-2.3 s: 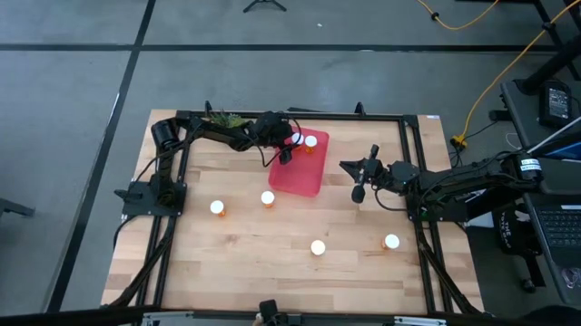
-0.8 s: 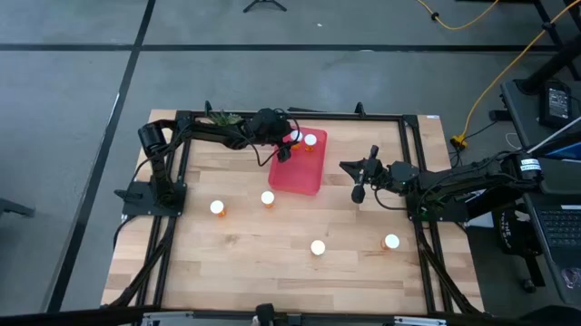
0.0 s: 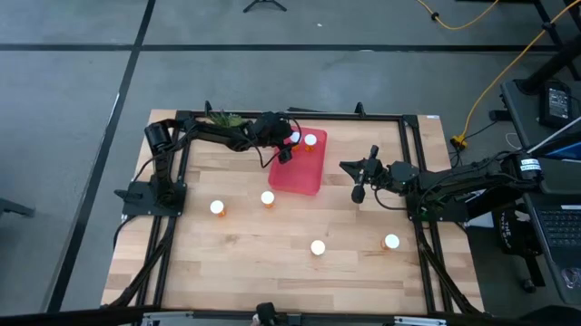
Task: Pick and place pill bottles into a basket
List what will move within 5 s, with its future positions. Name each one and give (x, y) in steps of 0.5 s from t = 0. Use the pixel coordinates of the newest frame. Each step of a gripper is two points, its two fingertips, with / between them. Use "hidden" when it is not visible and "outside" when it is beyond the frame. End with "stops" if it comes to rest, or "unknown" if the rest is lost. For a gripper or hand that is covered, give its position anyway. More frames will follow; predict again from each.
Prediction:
robot's left gripper: (294, 134)/(297, 144) (294, 133)/(297, 144) (293, 133)/(298, 145) (294, 133)/(298, 145) (296, 129)/(300, 142) (286, 124)/(288, 136) (258, 148)/(258, 148) (248, 157)/(248, 157) stops
robot's right gripper: (339, 165)/(340, 163) (339, 165)/(340, 163) (339, 165)/(340, 163) (339, 165)/(340, 163) (339, 166)/(340, 164) (339, 167)/(340, 165) (339, 173)/(339, 171) (338, 193)/(338, 191) (347, 208)/(346, 208) (349, 216)/(349, 216) (347, 215)/(347, 215)

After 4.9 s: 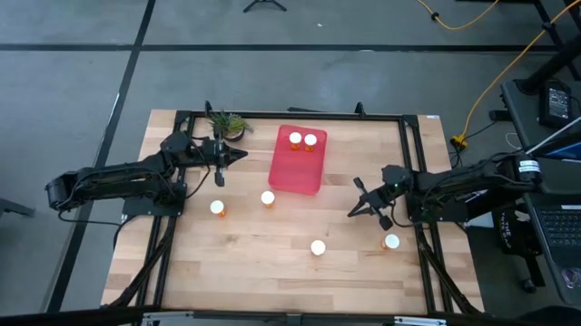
robot's right gripper: (348, 217)/(348, 216) (343, 214)/(343, 213) (345, 217)/(341, 211) (345, 225)/(338, 211) (335, 239)/(327, 225) (329, 253)/(321, 240) (322, 260)/(314, 247) stops

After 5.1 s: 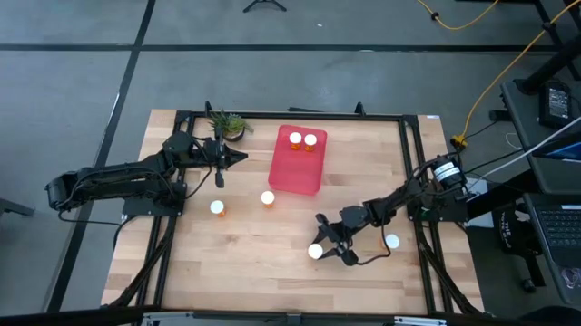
orange pill bottle with white cap: (315, 251) (314, 222) (313, 194) (312, 168) (313, 155) (311, 148) (308, 152) (308, 153) stops
robot's right gripper: (317, 259)/(311, 248) (313, 245)/(307, 233) (312, 208)/(309, 195) (310, 173)/(312, 162) (308, 156)/(312, 146) (307, 151)/(312, 142) (302, 158)/(308, 150) (305, 157)/(311, 149) (304, 158)/(311, 150) stops

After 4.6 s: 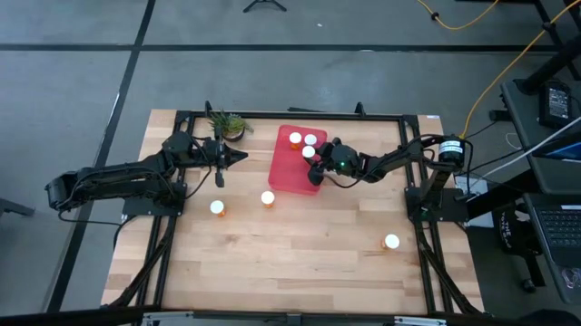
robot's right gripper: (305, 158)/(311, 150) (302, 161)/(307, 152) (303, 160)/(308, 151) (302, 161)/(307, 152) (302, 161)/(307, 153) (301, 161)/(306, 152) (301, 161)/(306, 152) (301, 163)/(307, 151) (299, 158)/(306, 146) (305, 161)/(309, 150) (326, 172)/(326, 170)

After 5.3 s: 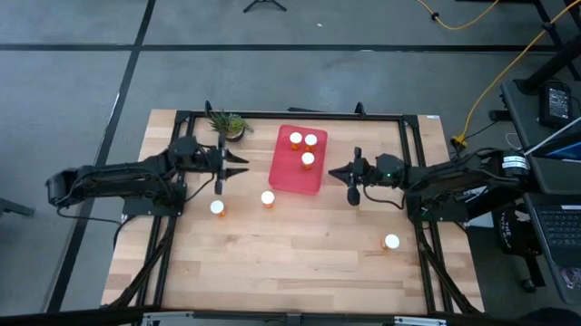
robot's left gripper: (249, 163)/(249, 169) (251, 169)/(248, 186) (254, 172)/(254, 188) (254, 186)/(256, 201) (252, 198)/(254, 213) (260, 198)/(266, 211) (259, 195)/(267, 208) (265, 191)/(271, 204) (267, 190)/(274, 202) (269, 194)/(273, 204) (273, 198)/(276, 209)

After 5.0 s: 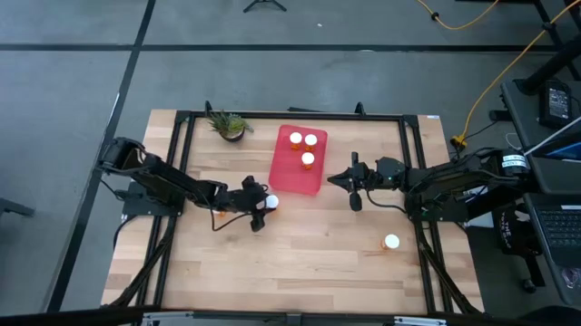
orange pill bottle with white cap: (271, 203) (271, 195) (273, 180) (281, 164) (285, 153) (288, 152) (290, 156) stops
robot's left gripper: (273, 198)/(276, 208) (272, 187)/(274, 199) (273, 171)/(275, 183) (283, 157)/(285, 168) (287, 144)/(290, 154) (288, 146)/(290, 156) (291, 151)/(293, 161) stops

